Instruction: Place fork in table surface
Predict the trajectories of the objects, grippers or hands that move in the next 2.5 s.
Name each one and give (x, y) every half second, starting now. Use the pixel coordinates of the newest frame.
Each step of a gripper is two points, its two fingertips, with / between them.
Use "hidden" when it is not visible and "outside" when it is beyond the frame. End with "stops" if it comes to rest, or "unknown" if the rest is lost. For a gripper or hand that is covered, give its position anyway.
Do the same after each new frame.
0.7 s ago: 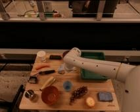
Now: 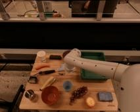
metal fork: (68, 73) (68, 74) (68, 74) (68, 76) stops
robot's right gripper: (66, 72)/(65, 71) (66, 73)/(66, 72) (67, 77)/(65, 69) (68, 79)/(64, 67) (68, 79)/(64, 66) (68, 77)/(64, 64)

